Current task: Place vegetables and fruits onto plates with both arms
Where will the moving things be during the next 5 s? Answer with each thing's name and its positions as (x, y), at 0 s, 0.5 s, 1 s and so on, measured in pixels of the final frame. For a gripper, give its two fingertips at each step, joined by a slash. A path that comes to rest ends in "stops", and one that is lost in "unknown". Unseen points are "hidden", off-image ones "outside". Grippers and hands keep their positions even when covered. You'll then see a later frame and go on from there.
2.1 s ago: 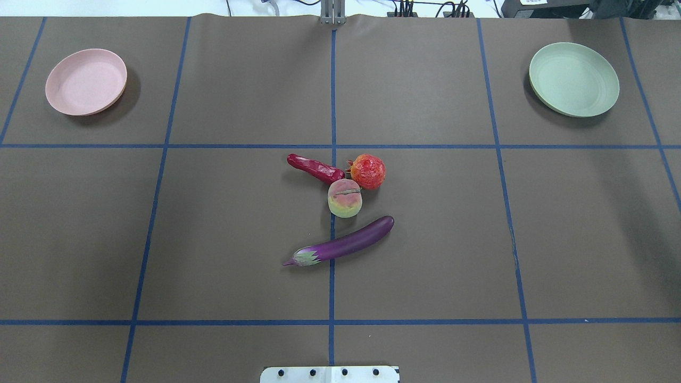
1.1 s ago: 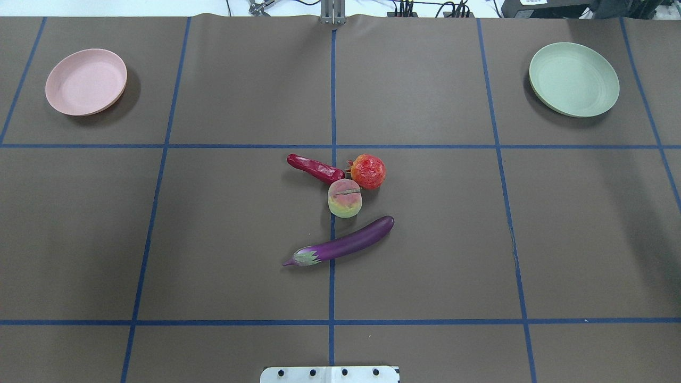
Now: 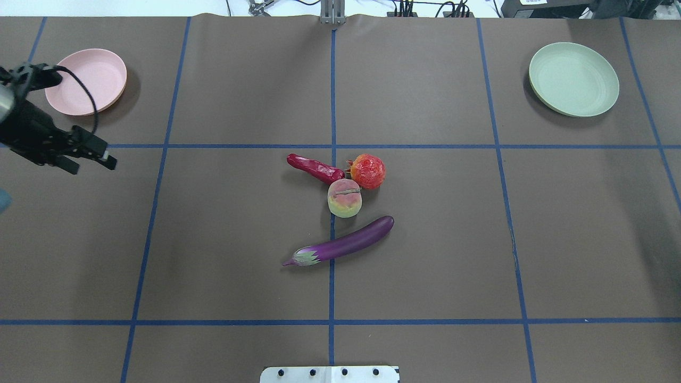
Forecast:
purple eggplant: (343, 244) (343, 244) (343, 244) (343, 244) (343, 244) (343, 244) (343, 244) (343, 244) (343, 246) (332, 236) (293, 196)
robot's left gripper: (68, 169)/(103, 166) (164, 183)/(201, 181) (231, 196)/(266, 207) (278, 203)/(308, 226) (292, 212)/(318, 239) (310, 219)/(336, 248) (321, 225)/(347, 254) (326, 232)/(351, 262) (326, 239)/(350, 268) (337, 247)/(351, 262) (339, 217)/(351, 227)
robot's right gripper: outside outside (678, 170)/outside (675, 170)/outside (673, 168)/outside (670, 167)/outside (670, 167)/outside (669, 165)/outside stops

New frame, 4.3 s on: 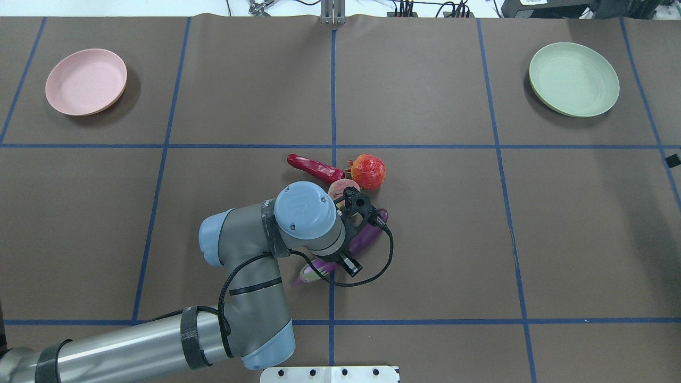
purple eggplant: (345, 250) (306, 209) (267, 168) (203, 126) (114, 90) (90, 80) stops
robot's left gripper: (332, 246)/(349, 265) (344, 236)/(356, 247) (300, 177)/(314, 185) (198, 134)/(213, 136) (103, 92)/(118, 90) (81, 81)/(96, 79) (69, 81)/(99, 75) (63, 73)/(102, 64) (64, 71)/(103, 62) (66, 69)/(105, 59) (71, 66)/(109, 55)
robot's right gripper: (667, 163)/outside (667, 163)/outside (665, 158)/outside (653, 142)/outside (601, 139)/(634, 144) (493, 138)/(529, 147) (394, 151)/(432, 164) (361, 160)/(398, 176) (355, 155)/(389, 175) (351, 155)/(384, 175) (351, 157)/(381, 175)

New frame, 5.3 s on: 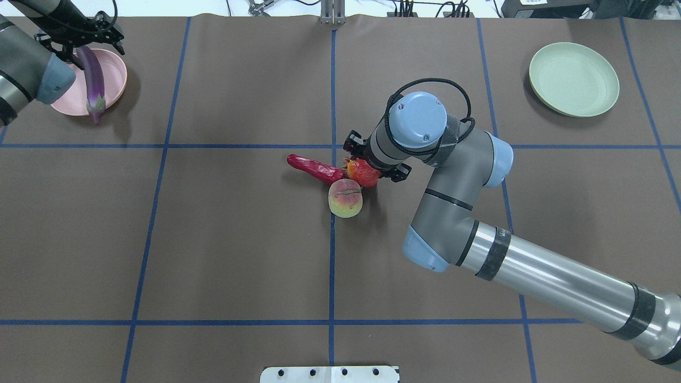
red pomegranate: (363, 169) (427, 127) (491, 85) (556, 43) (580, 60) (580, 69) stops
red chili pepper: (318, 169) (318, 169) (318, 169) (318, 169) (318, 169) (319, 166) (319, 159) (270, 109) (171, 72) (107, 62) (102, 62)
robot's left gripper: (82, 66)/(119, 53) (147, 85)/(181, 64) (229, 114)/(256, 85) (288, 146)/(310, 114) (299, 168)/(319, 137) (305, 184)/(322, 155) (303, 157)/(309, 147) (254, 102)/(261, 94) (152, 65)/(161, 59) (89, 54)/(100, 50) (66, 56)/(95, 44)
robot's right gripper: (354, 158)/(379, 174) (376, 122)/(400, 139) (458, 62)/(484, 75) (541, 37)/(570, 45) (570, 54)/(598, 62) (568, 52)/(606, 61) (548, 61)/(584, 72) (463, 107)/(495, 124) (393, 154)/(425, 175) (373, 170)/(405, 193) (372, 172)/(404, 195)

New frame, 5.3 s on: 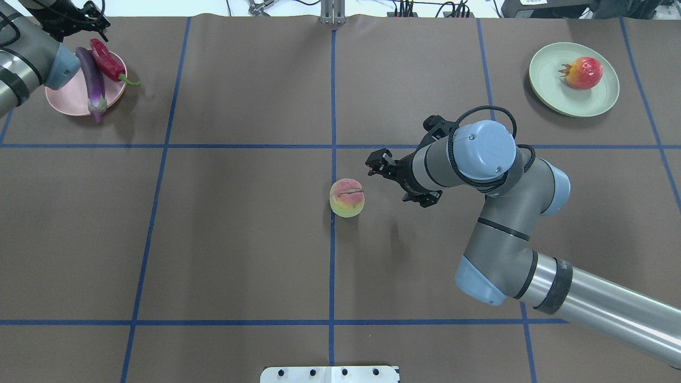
pink and yellow peach: (347, 198) (347, 198) (347, 198) (347, 198) (345, 198) (345, 198) (372, 174) (410, 142) (452, 111) (536, 88) (571, 84)
robot's left gripper: (64, 53)/(100, 39) (75, 47)/(111, 31) (76, 47)/(112, 30) (76, 50)/(112, 32) (73, 57)/(109, 38) (61, 79)/(98, 58) (47, 85)/(88, 62) (42, 82)/(83, 58) (10, 99)/(55, 86) outside/(36, 105) outside/(30, 109)
robot's right gripper: (371, 174)/(402, 197) (362, 190)/(392, 216) (347, 188)/(367, 224) (339, 186)/(355, 223) (337, 182)/(351, 218) (337, 181)/(351, 216) (333, 179)/(347, 211) (347, 156)/(364, 188) (438, 100)/(467, 122) (538, 77)/(573, 82) (553, 85)/(588, 88)

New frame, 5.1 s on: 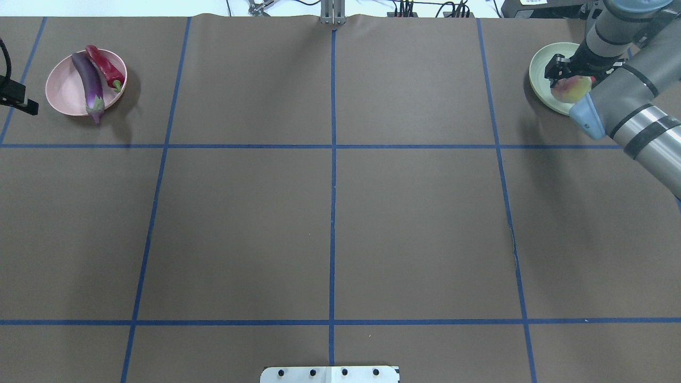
robot's left gripper: outside/(30, 109) outside/(23, 116) outside outside outside outside outside outside outside outside outside
robot's right gripper: (552, 85)/(589, 88) (566, 75)/(605, 80) (645, 86)/outside outside outside outside outside outside outside outside outside

